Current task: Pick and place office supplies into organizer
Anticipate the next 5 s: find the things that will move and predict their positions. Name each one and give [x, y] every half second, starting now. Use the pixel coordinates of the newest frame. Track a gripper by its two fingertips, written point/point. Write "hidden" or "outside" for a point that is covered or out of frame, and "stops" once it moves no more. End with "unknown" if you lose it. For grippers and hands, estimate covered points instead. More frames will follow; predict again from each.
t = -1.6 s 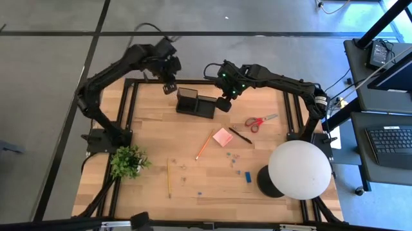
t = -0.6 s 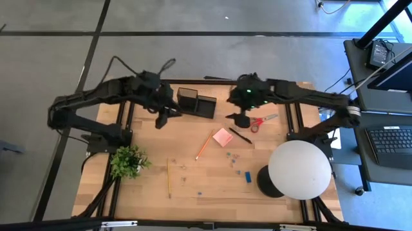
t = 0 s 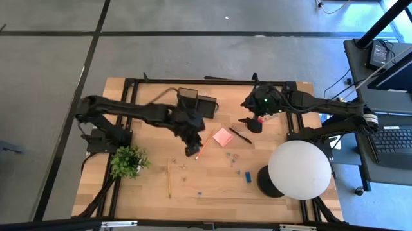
robot's left gripper: [201, 141]/[202, 145] [200, 152]/[201, 154] [199, 153]/[202, 156] [194, 153]/[198, 156] [193, 156]/[197, 159] [194, 156]/[198, 159] [193, 156]/[196, 158] [192, 156]/[193, 157] [181, 153]/[182, 154] stops

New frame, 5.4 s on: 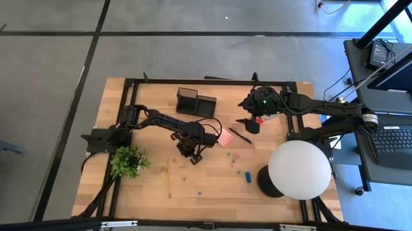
orange pencil: [205, 145] hidden [200, 118] [200, 119] [201, 115] [210, 115] [215, 115] stops
robot's left gripper: [182, 153]/[183, 154] [183, 149]/[183, 150] [185, 137]/[185, 137] [184, 131]/[185, 132] [185, 129]/[185, 129] [195, 132]/[195, 132] [205, 134]/[205, 134] stops
robot's right gripper: [236, 121]/[238, 106] [236, 121]/[238, 106] [234, 119]/[236, 104] [223, 118]/[224, 101] [220, 112]/[223, 96] [222, 124]/[219, 109] [219, 121]/[215, 109] [218, 117]/[215, 109] [218, 116]/[216, 111] stops

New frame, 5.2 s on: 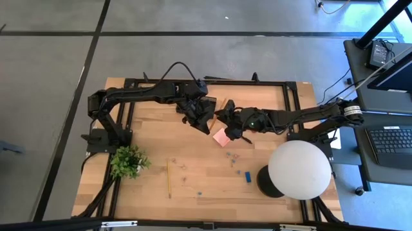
orange pencil: [217, 116] [218, 116] [217, 117] [216, 117] [215, 117] [212, 107] [204, 108] stops
robot's left gripper: [208, 133]/[208, 133] [208, 133]/[208, 133] [208, 134]/[209, 134] [205, 130]/[207, 131] [197, 117]/[197, 120] [191, 99]/[191, 103] [188, 98]/[187, 103] [194, 105]/[194, 110] [198, 104]/[198, 109] [199, 104]/[198, 108] [199, 105]/[199, 106]
robot's right gripper: [217, 118]/[215, 113] [216, 116]/[216, 115] [216, 116]/[216, 115] [216, 116]/[215, 115] [214, 116]/[214, 115] [213, 111]/[214, 109] [205, 113]/[206, 112] [205, 115]/[205, 114] stops

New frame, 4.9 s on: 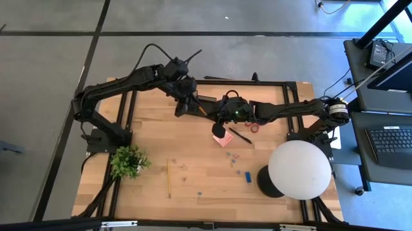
orange pencil: [202, 110] [202, 110] [202, 111] [200, 109] [194, 96] [182, 86] [183, 88] [187, 90] [185, 95] stops
robot's left gripper: [199, 105]/[199, 106] [199, 106]/[199, 106] [199, 106]/[199, 106] [196, 106]/[196, 106] [188, 87]/[188, 87] [177, 80]/[177, 80] [179, 82]/[179, 82] [183, 84]/[183, 84] [183, 86]/[184, 86] [177, 85]/[179, 88] [175, 88]/[176, 91]
robot's right gripper: [205, 117]/[206, 116] [205, 117]/[206, 115] [205, 119]/[206, 115] [216, 127]/[220, 117] [223, 127]/[227, 117] [222, 126]/[226, 117] [220, 126]/[224, 116] stops

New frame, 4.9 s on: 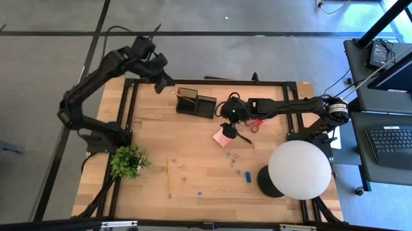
yellow pencil: [169, 178] [169, 178] [169, 178] [169, 178] [169, 178] [169, 178] [169, 178] [169, 178] [169, 178] [169, 176] [171, 159]
robot's left gripper: [174, 83]/[175, 85] [178, 122]/[178, 125] [175, 164]/[178, 166] [168, 186]/[173, 187] [166, 196]/[171, 196] [166, 195]/[170, 195] [168, 196]/[172, 196] [167, 197]/[171, 197] [168, 197]/[170, 197] [170, 196]/[170, 196] [182, 180]/[182, 180]

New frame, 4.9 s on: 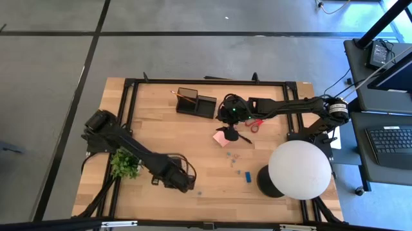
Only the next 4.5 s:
yellow pencil: [169, 167] [182, 130] [190, 112] [195, 107] [199, 109] [202, 112] stops
robot's left gripper: [179, 185]/[179, 185] [187, 148]/[187, 148] [186, 129]/[187, 129] [197, 127]/[197, 127] [199, 131]/[199, 131] [203, 132]/[203, 132] [203, 133]/[204, 133] [203, 132]/[204, 132] [203, 131]/[204, 132] [193, 118]/[194, 122]
robot's right gripper: [217, 130]/[216, 119] [218, 130]/[216, 118] [208, 109]/[206, 99] [202, 105]/[202, 97] [201, 107]/[200, 101] [201, 107]/[200, 102] [201, 105]/[200, 104] [201, 105]/[200, 105] stops

